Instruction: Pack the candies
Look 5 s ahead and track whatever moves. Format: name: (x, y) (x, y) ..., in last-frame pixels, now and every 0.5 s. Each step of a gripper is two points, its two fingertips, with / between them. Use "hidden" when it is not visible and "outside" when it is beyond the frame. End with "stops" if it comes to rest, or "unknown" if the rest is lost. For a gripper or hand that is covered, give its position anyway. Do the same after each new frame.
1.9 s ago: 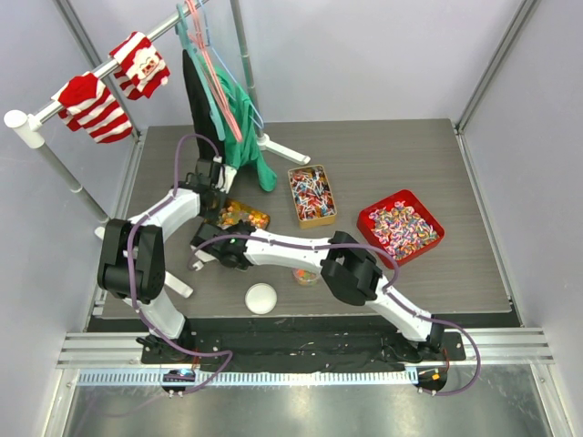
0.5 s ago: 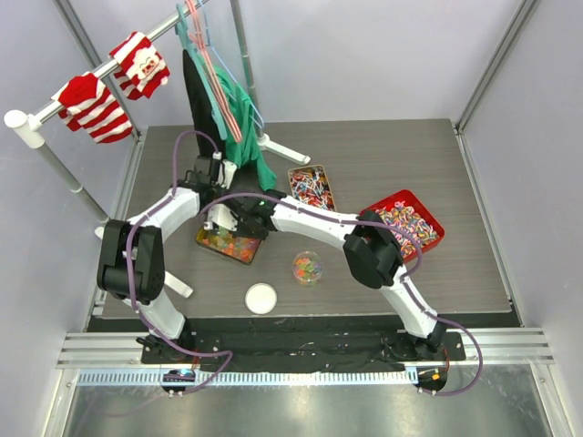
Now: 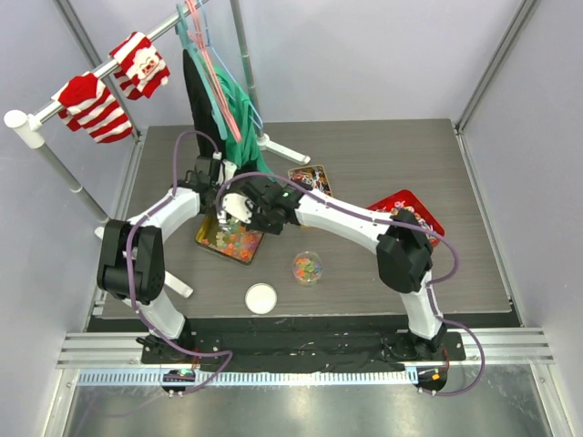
gold tin of gummy candies: (233, 231) (228, 229) (219, 228) (210, 228) (203, 225) (196, 222) stops
metal scoop: (244, 225) (267, 243) (303, 256) (318, 264) (318, 266) (319, 268) hidden hidden hidden hidden hidden
robot's left gripper: (211, 211)/(212, 211) (207, 212)/(208, 212) (197, 214)/(198, 215) (182, 217)/(183, 217) (179, 214)/(180, 215) (172, 216)/(173, 216) (164, 218)/(177, 218) (164, 204)/(187, 210) (227, 208)/(244, 222) (272, 226)/(280, 242) (293, 222)/(298, 237)
robot's right gripper: (267, 229)/(267, 227) (294, 245)/(295, 243) (332, 249)/(332, 246) (353, 255)/(353, 252) (360, 251)/(360, 248) (356, 246)/(355, 243) (351, 238)/(350, 235) (367, 220)/(367, 217) (377, 216)/(378, 214) (384, 220)/(385, 217) (383, 219)/(384, 216)

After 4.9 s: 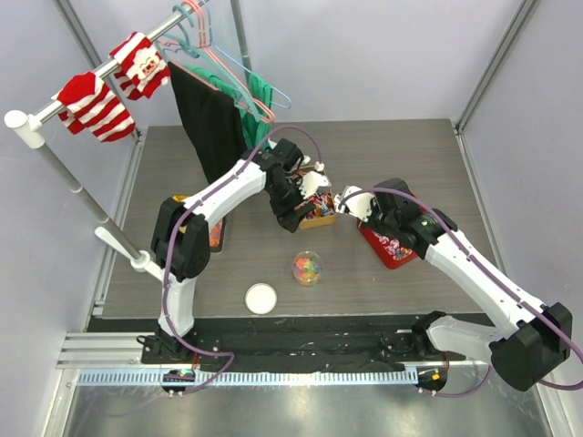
metal scoop: hidden hidden hidden hidden hidden (357, 208) (357, 213) (362, 209) (368, 203) stops
robot's left gripper: (290, 217)/(296, 232) (297, 231)/(301, 248) (310, 186)/(314, 206) (305, 166)/(312, 183) (336, 172)/(343, 189) (340, 179)/(348, 195) (340, 181)/(349, 197) (334, 171)/(345, 187) (298, 147)/(309, 166) (295, 154)/(302, 170) (295, 161)/(301, 174)
robot's right gripper: (383, 219)/(384, 217) (385, 218)/(387, 215) (399, 207)/(401, 204) (404, 211)/(406, 209) (391, 223)/(393, 221) (377, 215)/(378, 213) (375, 221)/(377, 219) (380, 221)/(382, 219) (386, 214)/(388, 212) stops

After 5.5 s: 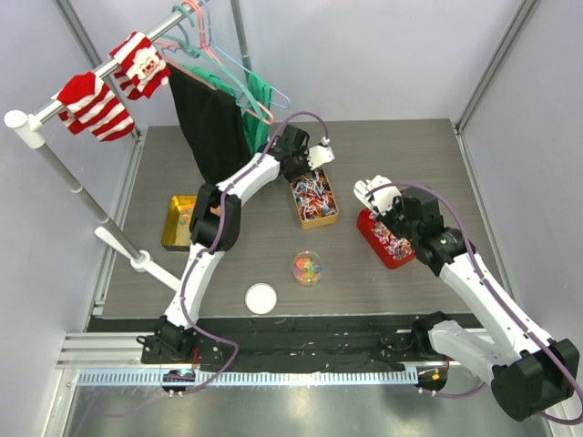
gold tin of lollipops: (313, 196) (312, 201) (311, 207) (310, 210) (314, 208) (315, 206) (317, 203) (312, 202) (311, 202) (309, 207) (303, 208)
metal scoop: (370, 200) (368, 200) (367, 200) (362, 201) (332, 195) (335, 205) hidden hidden hidden (322, 215) hidden
robot's left gripper: (296, 173)/(298, 176) (294, 181)/(295, 183) (289, 190)/(292, 195) (290, 194)/(290, 195) (287, 196)/(287, 197) (287, 199)/(288, 199) (287, 196)/(287, 196) (282, 195)/(283, 195) (283, 197)/(283, 197) (281, 201)/(281, 201) (276, 202)/(277, 202)
robot's right gripper: (390, 214)/(392, 212) (388, 215)/(390, 213) (388, 215)/(390, 213) (385, 216)/(386, 214) (353, 199)/(354, 196) (360, 202)/(361, 200) (351, 200)/(351, 198) (345, 193)/(345, 191) (346, 199)/(346, 196) (337, 212)/(337, 210) (327, 218)/(328, 215)

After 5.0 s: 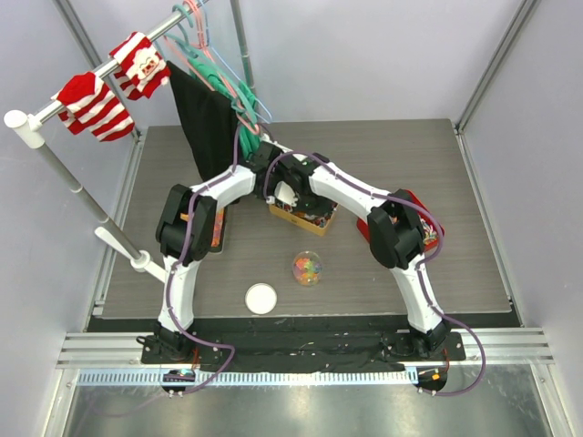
gold tin of lollipops: (303, 208) (301, 207) (300, 206) (303, 206) (304, 206) (301, 205) (308, 202) (310, 198) (310, 199) (309, 200) (303, 199)
metal scoop: hidden hidden hidden hidden hidden hidden (304, 189) (307, 186) (309, 182) (310, 179) (318, 187)
robot's right gripper: (328, 217)/(328, 215) (321, 218)/(322, 216) (316, 219)/(316, 217) (320, 216)/(321, 214) (317, 216)/(318, 214) (313, 215)/(314, 213) (314, 212)/(315, 211) (318, 207)/(319, 206) (319, 201)/(321, 200) (319, 192)/(321, 190) (332, 205)/(333, 203)

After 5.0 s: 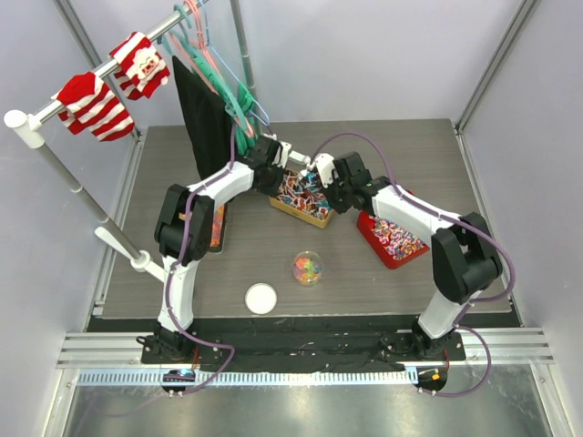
metal scoop: (318, 187) (323, 216) (323, 243) (322, 270) (318, 267) (319, 266) (320, 261) (312, 261) hidden hidden hidden
robot's right gripper: (331, 204)/(333, 203) (343, 229)/(344, 227) (347, 258)/(347, 255) (356, 268)/(356, 265) (357, 260)/(356, 257) (360, 257)/(360, 254) (363, 253)/(363, 250) (332, 249)/(332, 246) (335, 256)/(334, 253) (346, 265)/(346, 262) (350, 264)/(350, 261)

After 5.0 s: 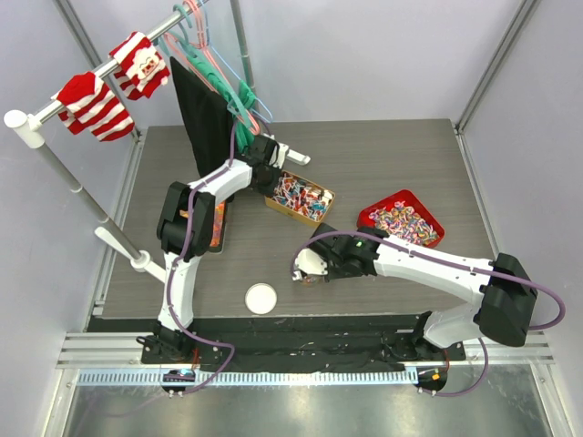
green garment: (238, 115) (238, 115) (238, 115) (238, 115) (238, 115) (238, 115) (238, 116) (239, 122) (243, 130) stops
robot's left gripper: (270, 195)/(271, 195) (270, 195)/(271, 195) (270, 196)/(271, 196) (270, 196)/(271, 196) (270, 196)/(271, 196) (269, 196)/(271, 197) (264, 191)/(282, 198) (255, 200)/(276, 216) (235, 235)/(251, 260) (246, 288)/(244, 319) (252, 287)/(250, 313)
robot's right gripper: (350, 264)/(350, 261) (335, 247)/(335, 244) (343, 257)/(343, 254) (347, 257)/(347, 255) (347, 255)/(347, 252) (364, 246)/(365, 244) (364, 255)/(365, 253) (363, 258)/(370, 247) (361, 248)/(370, 233) (367, 245)/(377, 231) (368, 245)/(378, 232)

